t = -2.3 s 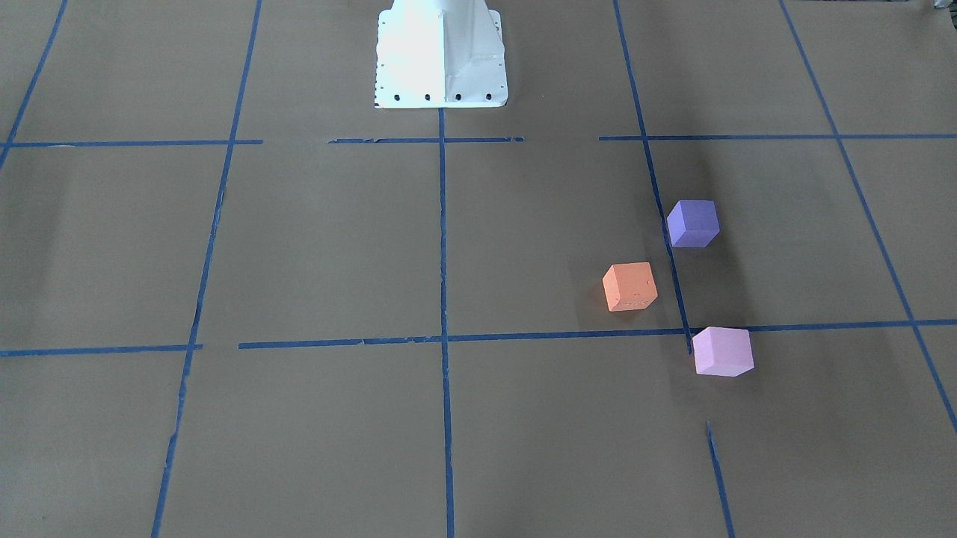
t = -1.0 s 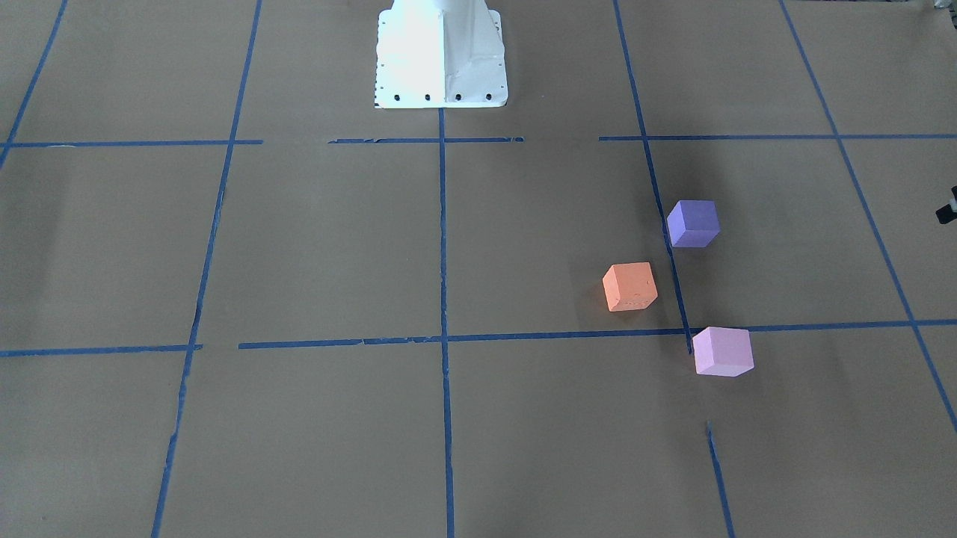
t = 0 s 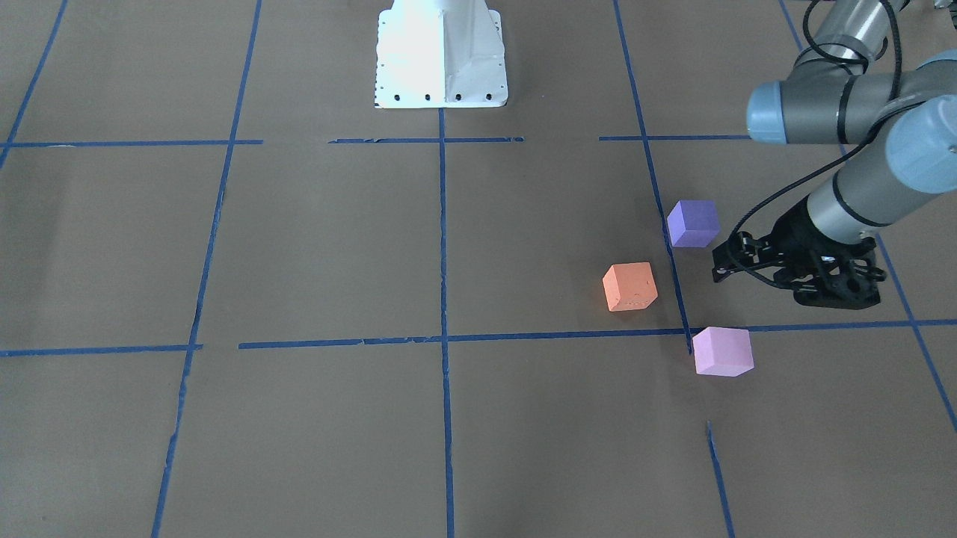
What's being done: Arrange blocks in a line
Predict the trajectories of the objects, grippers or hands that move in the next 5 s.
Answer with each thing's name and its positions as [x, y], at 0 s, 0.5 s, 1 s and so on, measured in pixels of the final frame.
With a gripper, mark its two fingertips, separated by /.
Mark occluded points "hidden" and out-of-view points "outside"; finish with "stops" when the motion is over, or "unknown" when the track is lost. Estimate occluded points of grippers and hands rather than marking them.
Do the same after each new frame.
orange block: [630, 287] [630, 287] [630, 287] [630, 287] [630, 287] [630, 287] [630, 287] [636, 286] [677, 279] [707, 276] [719, 278]
robot's left gripper: [774, 281]/[718, 276] [689, 266]/[636, 265] [672, 265]/[621, 266] [668, 277]/[617, 279] [662, 281]/[612, 283] [654, 283]/[605, 283] [648, 287]/[605, 286] [641, 287]/[610, 286] [690, 281]/[656, 280] [728, 272]/[695, 272] [740, 275]/[708, 276]

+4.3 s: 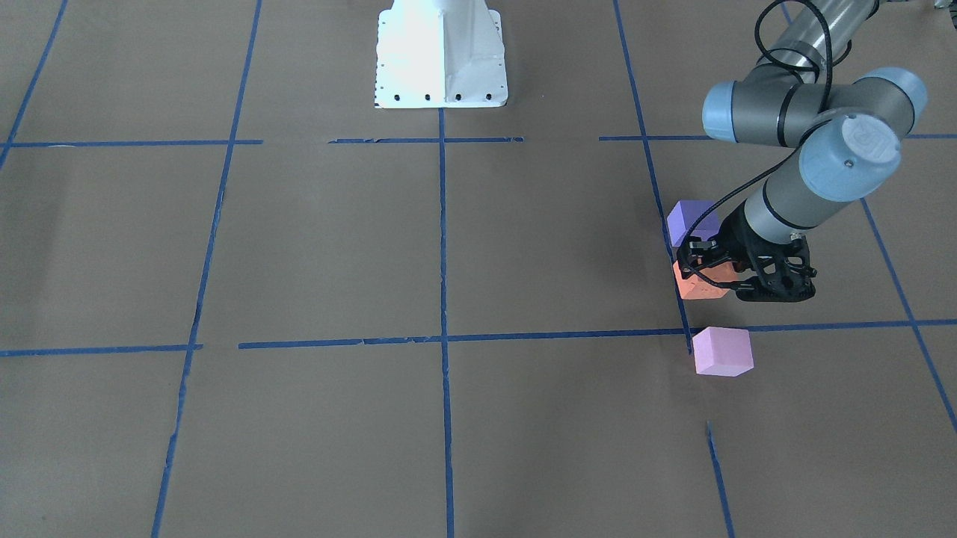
orange block: [701, 275] [714, 277] [727, 279] [721, 282] [716, 285] [714, 288] stops
robot's left gripper: [716, 275]/[682, 274] [738, 273]/[705, 273] [739, 279]/[707, 279] [730, 281]/[699, 280] [728, 285]/[697, 284] [726, 290]/[695, 289] [722, 289]/[691, 288] [722, 289]/[689, 287] [734, 287]/[685, 284] [771, 273]/[717, 271] [866, 257]/[812, 262]

